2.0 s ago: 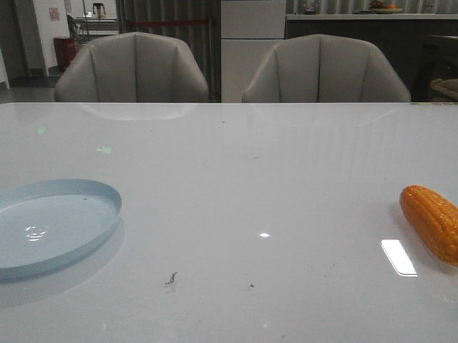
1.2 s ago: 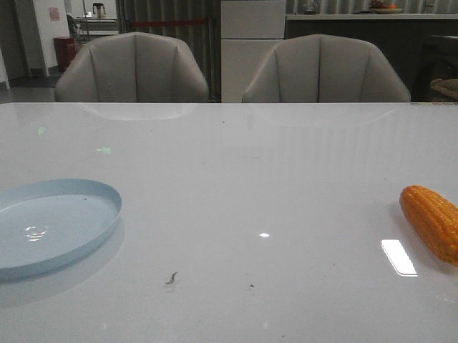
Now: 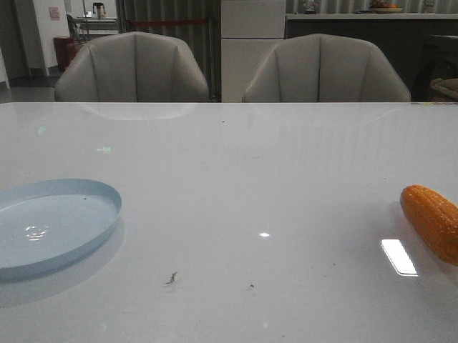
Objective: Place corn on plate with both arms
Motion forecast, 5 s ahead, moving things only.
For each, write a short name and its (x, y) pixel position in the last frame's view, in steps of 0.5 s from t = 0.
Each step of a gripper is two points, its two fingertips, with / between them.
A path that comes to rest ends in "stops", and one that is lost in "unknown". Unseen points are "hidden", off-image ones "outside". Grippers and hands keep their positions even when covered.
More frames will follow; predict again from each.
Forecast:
light blue plate: (33, 228) (33, 228) (33, 228) (33, 228) (33, 228) (29, 229) (64, 174) (144, 178) (234, 201) (235, 210) (234, 218)
robot's left gripper: outside outside outside outside outside outside outside (103, 133)/(112, 129) (167, 189)/(176, 187) (154, 211)/(189, 202) (86, 67)/(121, 65)

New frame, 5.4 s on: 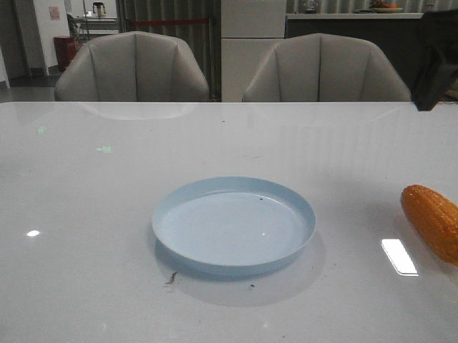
orange corn cob: (439, 225) (404, 178) (368, 131) (307, 119) (248, 170) (243, 214) stops
robot's right gripper: (429, 109)/outside (415, 222)/outside (397, 179)/(436, 181) (260, 90)/(290, 88) (218, 191)/(248, 184) (214, 212)/(247, 202) outside outside outside outside outside

